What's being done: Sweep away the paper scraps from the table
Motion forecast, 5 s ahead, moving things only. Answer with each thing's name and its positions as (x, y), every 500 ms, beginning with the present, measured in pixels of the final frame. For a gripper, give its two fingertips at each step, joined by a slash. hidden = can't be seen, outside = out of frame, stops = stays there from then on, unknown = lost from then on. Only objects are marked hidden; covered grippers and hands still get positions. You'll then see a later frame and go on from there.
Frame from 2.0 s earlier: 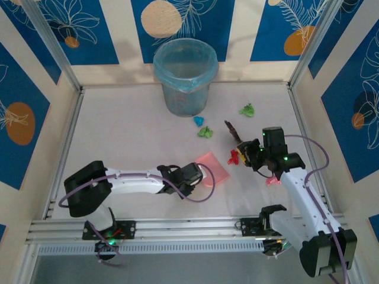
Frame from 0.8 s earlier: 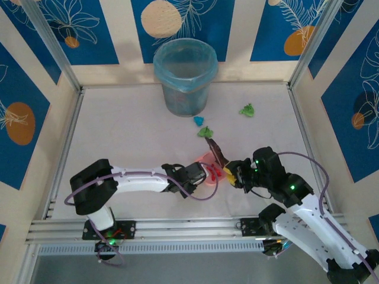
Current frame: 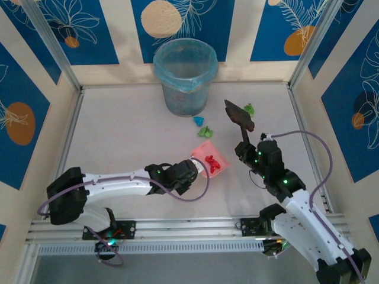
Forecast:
pink dustpan: (208, 160) (204, 150) (204, 116) (202, 89) (200, 63) (198, 41) (196, 36) (198, 33) (210, 60) (222, 120) (221, 160)
dark brown hand brush: (240, 120) (253, 124) (256, 127) (251, 129) (246, 130) (241, 131) (237, 128) (246, 130) (273, 142) (289, 154) (287, 163)
red paper scrap: (213, 164) (208, 156) (205, 122) (201, 95) (197, 68) (193, 46) hidden hidden hidden hidden hidden
robot's left gripper: (185, 174)/(188, 178) (181, 167)/(184, 171) (183, 140)/(188, 143) (177, 97)/(182, 98) (184, 84)/(188, 82) (198, 62)/(199, 58) (198, 59)/(198, 55) (198, 53)/(197, 49) (211, 86)/(212, 83) (207, 152)/(211, 152) (198, 186)/(202, 189)
robot's right gripper: (239, 145)/(243, 148) (248, 150)/(252, 154) (249, 153)/(253, 156) (243, 154)/(247, 157) (239, 154)/(243, 158) (238, 154)/(242, 157) (234, 149)/(238, 152) (244, 158)/(248, 162) (271, 161)/(275, 167) (285, 168)/(288, 175) (282, 167)/(284, 174)

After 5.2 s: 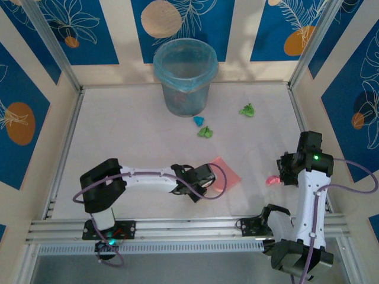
pink dustpan: (221, 176) (224, 180) (224, 182) (225, 182) (225, 182) (225, 183) (225, 182) (224, 180) (220, 178) (217, 171) (210, 141)
dark brown hand brush: (287, 167) (268, 167) (250, 161) (255, 160) (254, 170) (235, 156) (247, 146) (236, 160) (229, 156) (253, 149) (258, 143)
pink paper scrap: (273, 180) (268, 181) (259, 182) (259, 182) hidden (242, 175) (240, 174) (233, 170) hidden hidden hidden
robot's left gripper: (198, 189)/(201, 192) (198, 191)/(200, 195) (199, 191)/(201, 196) (199, 192)/(201, 196) (199, 192)/(201, 197) (198, 192)/(200, 197) (198, 192)/(200, 196) (197, 190)/(199, 195) (197, 188)/(199, 192) (194, 185)/(196, 189) (186, 170)/(190, 174)
robot's right gripper: (280, 168)/(281, 175) (262, 170)/(264, 177) (241, 162)/(244, 169) (253, 161)/(256, 168) (247, 171)/(250, 178) (223, 162)/(226, 168) (241, 154)/(244, 161) (231, 167)/(234, 173) (227, 169)/(230, 175) (254, 171)/(257, 177) (257, 166)/(263, 169)

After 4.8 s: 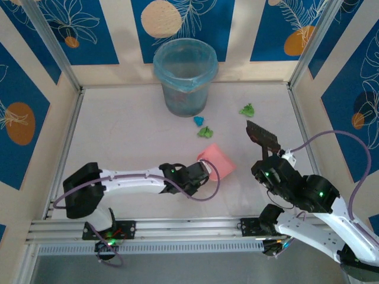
pink dustpan: (214, 163) (203, 108) (197, 56) (200, 44) (202, 38) (205, 35) (208, 31) (221, 77) (218, 126) (218, 163) (213, 168)
dark brown hand brush: (264, 140) (251, 148) (236, 161) (234, 163) (236, 164) (241, 164) (246, 164) (269, 137) (259, 102) (245, 101) (245, 115)
pink paper scrap: hidden hidden (192, 65) (196, 52) hidden hidden hidden hidden hidden hidden hidden
green paper scrap: (248, 110) (248, 110) (248, 110) (248, 110) (248, 110) (248, 110) (248, 110) (248, 110) (248, 110) (247, 111) (243, 119)
robot's left gripper: (191, 178)/(194, 182) (184, 140)/(189, 142) (188, 85)/(193, 85) (201, 69)/(203, 65) (205, 48)/(204, 43) (203, 47)/(201, 43) (215, 58)/(215, 54) (219, 109)/(220, 107) (208, 150)/(212, 151) (195, 182)/(199, 186) (191, 181)/(194, 184)
robot's right gripper: (256, 166)/(261, 170) (253, 172)/(260, 174) (241, 185)/(247, 187) (237, 186)/(243, 188) (238, 188)/(244, 191) (239, 188)/(245, 190) (245, 188)/(251, 191) (263, 164)/(268, 167) (255, 122)/(261, 125) (245, 108)/(251, 110) (245, 124)/(250, 126)

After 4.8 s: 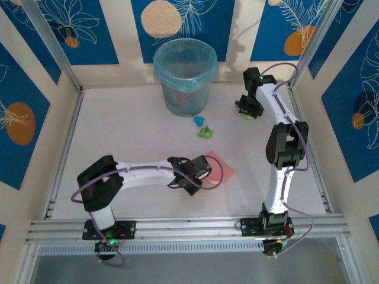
pink dustpan: (214, 169) (212, 167) (211, 166) (210, 166) (210, 166) (210, 164) (210, 164) (208, 163) (209, 161) (210, 153) (215, 117)
dark brown hand brush: (246, 107) (243, 127) (228, 141) (228, 159) (226, 153) (243, 156) (233, 161) (228, 158) (244, 148) (254, 145) (252, 144)
green paper scrap: (246, 113) (239, 129) (223, 144) (224, 164) (221, 166) (221, 165) (219, 166) (216, 165) (216, 163) (217, 158) (219, 124)
robot's left gripper: (192, 182)/(195, 186) (190, 181)/(193, 184) (189, 180)/(193, 184) (189, 181)/(192, 184) (189, 181)/(192, 184) (189, 179)/(192, 182) (189, 179)/(192, 182) (187, 177)/(191, 181) (188, 176)/(191, 179) (188, 171)/(191, 175) (195, 139)/(199, 142)
robot's right gripper: (245, 114)/(250, 116) (244, 136)/(250, 138) (231, 156)/(238, 157) (232, 176)/(238, 178) (232, 173)/(238, 176) (244, 172)/(250, 175) (236, 178)/(242, 180) (232, 175)/(239, 178) (246, 166)/(252, 169) (255, 163)/(259, 168) (250, 165)/(254, 169)

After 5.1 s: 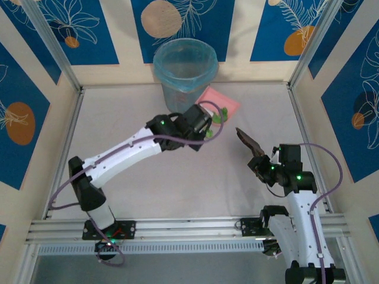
pink dustpan: (216, 108) (203, 64) (190, 50) (201, 36) (202, 30) (211, 33) (222, 67) (215, 120) (190, 154) (182, 158) (184, 157)
dark brown hand brush: (251, 144) (244, 143) (237, 141) (232, 141) (236, 142) (241, 142) (247, 143) (249, 143) (251, 143) (238, 136) (224, 128)
green paper scrap: (220, 116) (206, 66) (182, 52) (195, 40) hidden hidden hidden hidden hidden hidden hidden
robot's left gripper: (194, 132)/(199, 135) (191, 91)/(196, 92) (186, 78)/(190, 76) (201, 62)/(204, 58) (207, 58)/(208, 54) (214, 56)/(214, 52) (219, 89)/(221, 87) (210, 145)/(214, 146) (173, 177)/(177, 179) (166, 177)/(170, 179) (168, 174)/(172, 177)
robot's right gripper: (250, 164)/(253, 169) (245, 164)/(249, 168) (240, 163)/(244, 166) (236, 163)/(240, 166) (238, 163)/(242, 167) (241, 164)/(245, 168) (246, 164)/(250, 168) (247, 163)/(251, 167) (248, 163)/(252, 167) (241, 154)/(246, 157) (227, 141)/(233, 144)

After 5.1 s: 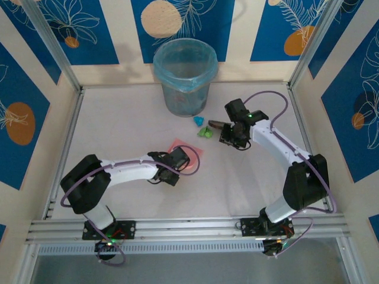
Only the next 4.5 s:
pink dustpan: (184, 157) (183, 156) (183, 156) (182, 156) (183, 154) (189, 141) (200, 107) (203, 70) (201, 47) (207, 40)
dark brown hand brush: (221, 127) (203, 139) (211, 140) (206, 151) (214, 146) (235, 145) (236, 144) (224, 143) (224, 140) (225, 139)
green paper scrap: (205, 133) (199, 145) (193, 153) (189, 158) (186, 157) (188, 146) (199, 113) (200, 75) (195, 55) (201, 48)
robot's left gripper: (168, 174)/(172, 176) (168, 174)/(172, 176) (169, 174)/(172, 176) (168, 175)/(172, 177) (168, 175)/(172, 177) (171, 168)/(175, 170) (182, 133)/(187, 135) (193, 95)/(198, 96) (195, 75)/(199, 74) (210, 66)/(212, 63)
robot's right gripper: (224, 141)/(230, 143) (211, 155)/(217, 156) (215, 160)/(221, 162) (217, 167)/(224, 169) (219, 171)/(225, 171) (245, 164)/(251, 167) (236, 167)/(241, 169) (229, 167)/(234, 169) stops

